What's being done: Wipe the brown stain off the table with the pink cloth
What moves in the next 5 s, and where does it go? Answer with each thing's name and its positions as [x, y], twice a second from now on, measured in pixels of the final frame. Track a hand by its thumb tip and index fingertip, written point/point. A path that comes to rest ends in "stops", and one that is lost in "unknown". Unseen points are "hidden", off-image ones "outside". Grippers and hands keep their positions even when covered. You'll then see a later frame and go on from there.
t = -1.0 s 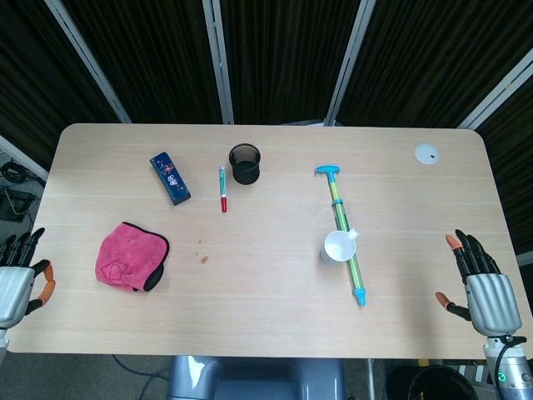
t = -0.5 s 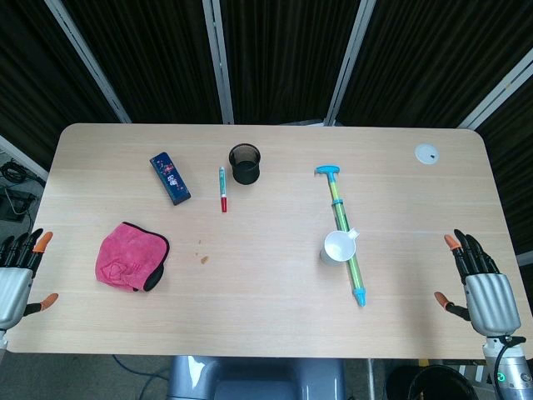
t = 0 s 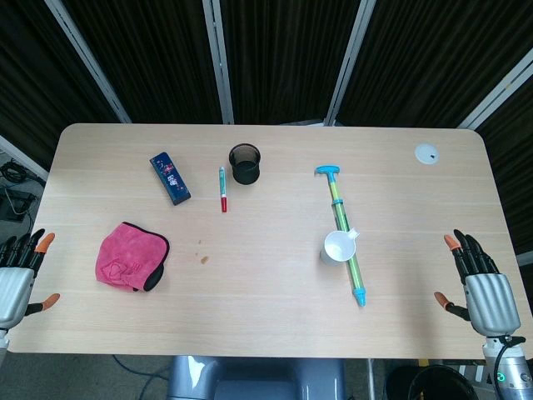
pink cloth: [132, 257] [132, 257] [132, 257] [140, 263] [172, 255] [214, 256] [207, 253] [170, 250] [188, 261] [205, 259] [179, 247]
left hand: [59, 294]/[54, 233] [65, 297]/[70, 246] [87, 290]/[95, 247] [114, 275]/[122, 248] [152, 260]/[159, 240] [197, 259]/[205, 240] [190, 256]/[198, 238] [153, 254]/[161, 237] [171, 264]/[180, 246] [188, 262]/[197, 243] [163, 251]/[170, 231]

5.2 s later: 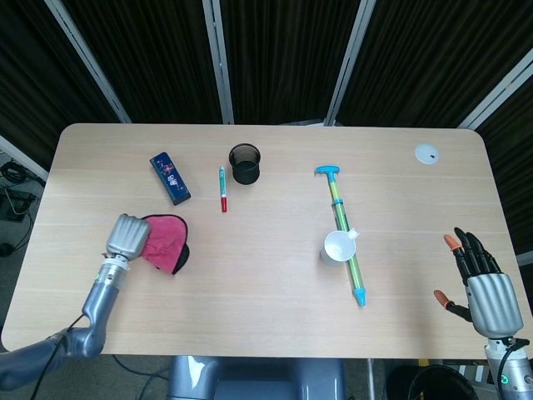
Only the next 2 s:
pink cloth: [159, 242] [143, 214] [183, 223] [187, 243] [183, 247]
left hand: [143, 246]/[150, 227] [123, 220]/[128, 203] [162, 227]/[168, 203] [151, 249]/[159, 196] [91, 267]/[87, 209]

